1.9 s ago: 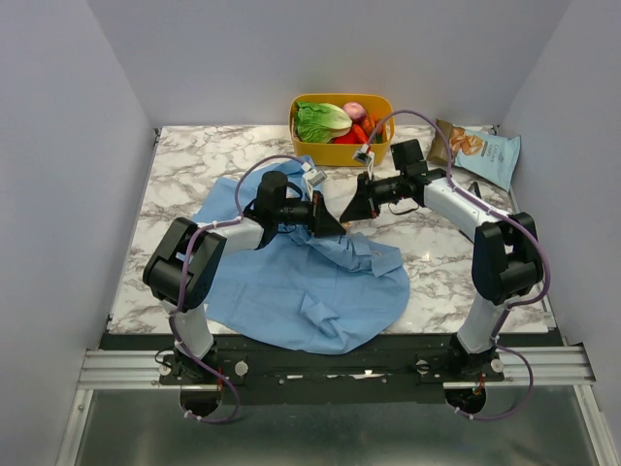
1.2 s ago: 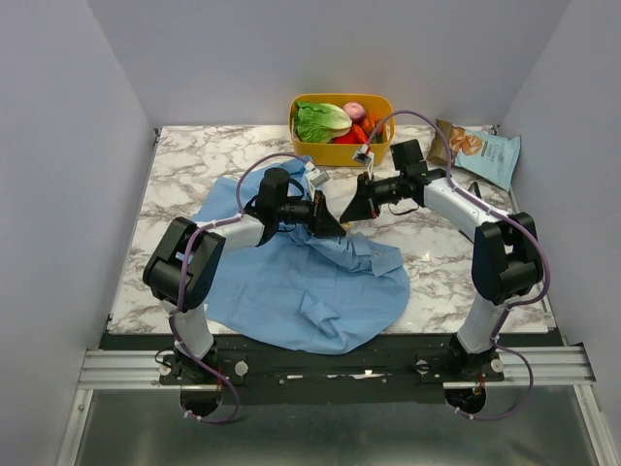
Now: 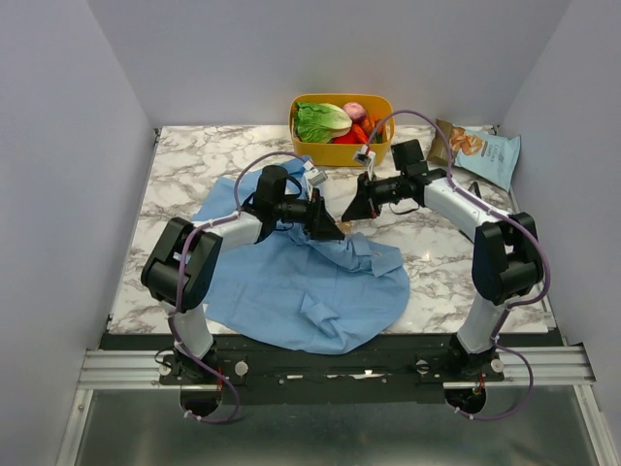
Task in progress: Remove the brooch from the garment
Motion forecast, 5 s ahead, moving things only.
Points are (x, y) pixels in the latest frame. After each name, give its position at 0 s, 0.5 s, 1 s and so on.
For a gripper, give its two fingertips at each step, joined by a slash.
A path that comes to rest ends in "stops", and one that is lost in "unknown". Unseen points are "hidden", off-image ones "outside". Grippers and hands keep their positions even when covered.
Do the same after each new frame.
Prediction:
small orange-gold brooch: (344, 226) (355, 217) (406, 191) hidden hidden hidden hidden hidden hidden hidden hidden
robot's left gripper: (341, 229)/(345, 236) (336, 215)/(344, 229) (325, 198)/(339, 215) (305, 189)/(323, 208) (267, 198)/(288, 223) (243, 210)/(266, 230) stops
robot's right gripper: (343, 217)/(343, 217) (355, 207)/(355, 207) (405, 184)/(405, 184) (438, 201)/(438, 201) (457, 215)/(457, 215) (474, 215)/(474, 215) (476, 217)/(476, 217) (477, 214)/(477, 214) (477, 216)/(477, 216) stops

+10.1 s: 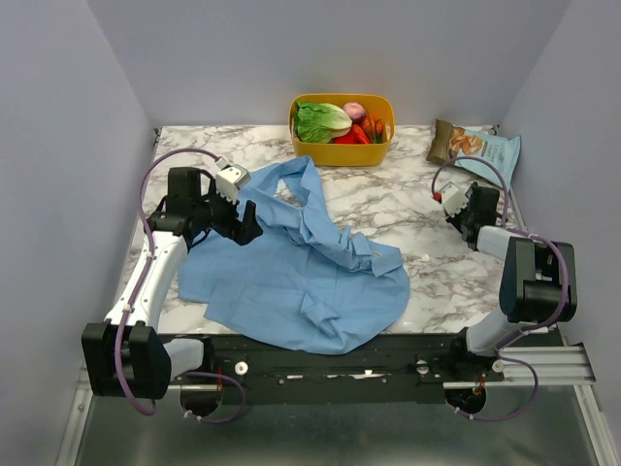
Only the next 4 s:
robot's left gripper: (240, 214)/(262, 230) (240, 215)/(262, 230) (240, 215)/(262, 230) (240, 215)/(262, 230) (239, 214)/(261, 229) (240, 212)/(262, 228) (234, 192)/(258, 211) (209, 188)/(241, 207) (197, 199)/(232, 219)
robot's right gripper: (474, 226)/(477, 224) (474, 229)/(477, 227) (473, 231)/(478, 226) (470, 233)/(479, 226) (467, 231)/(476, 224) (446, 217)/(473, 195) (438, 224)/(464, 198) (437, 236)/(468, 206) (433, 248)/(466, 215)

